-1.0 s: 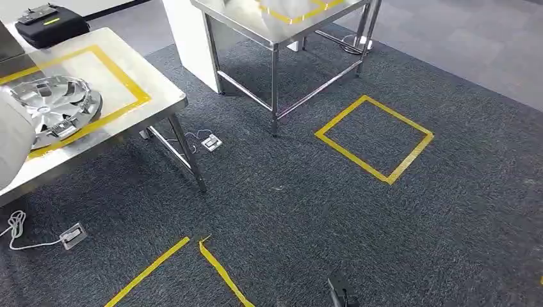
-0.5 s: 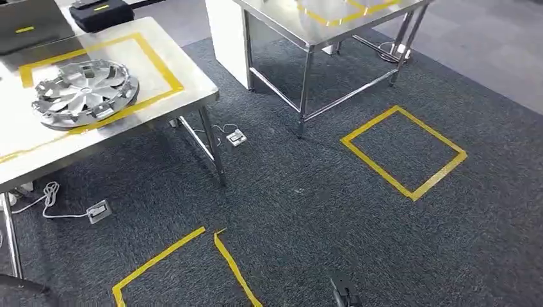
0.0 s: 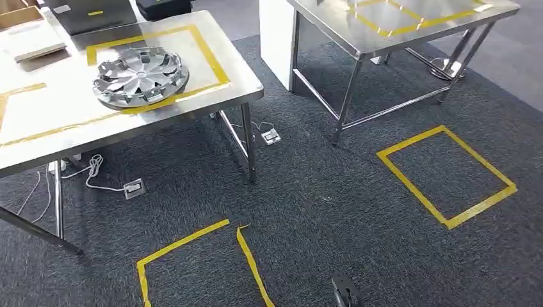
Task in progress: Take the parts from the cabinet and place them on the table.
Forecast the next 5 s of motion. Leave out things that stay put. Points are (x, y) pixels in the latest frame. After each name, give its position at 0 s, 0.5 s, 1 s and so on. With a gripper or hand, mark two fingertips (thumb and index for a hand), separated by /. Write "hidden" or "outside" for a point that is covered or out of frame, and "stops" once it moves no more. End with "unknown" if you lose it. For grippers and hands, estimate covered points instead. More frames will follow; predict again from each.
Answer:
human hand on the left: outside (36, 34)/(33, 37) (76, 21)/(74, 25) (77, 22)/(75, 25) (82, 21)/(80, 25) (76, 22)/(74, 25) (86, 19)/(84, 23) (89, 22)/(87, 25) (90, 26)/(88, 30) (91, 30)/(89, 34) outside

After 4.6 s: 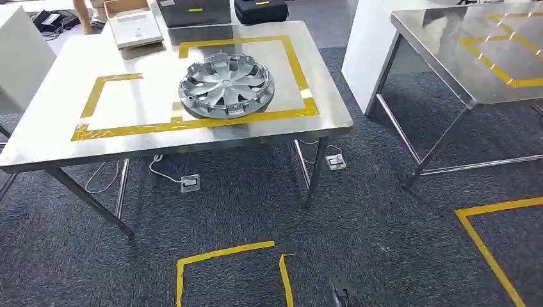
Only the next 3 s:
right gripper: (329, 281)/(339, 276) (330, 282)/(339, 276) (331, 283)/(339, 277) (344, 282)/(352, 277) (353, 283)/(360, 277) stops
human hand on the left: (92, 31)/(89, 35) outside outside outside (98, 46)/(96, 51) (103, 49)/(100, 55) (100, 55)/(98, 61)

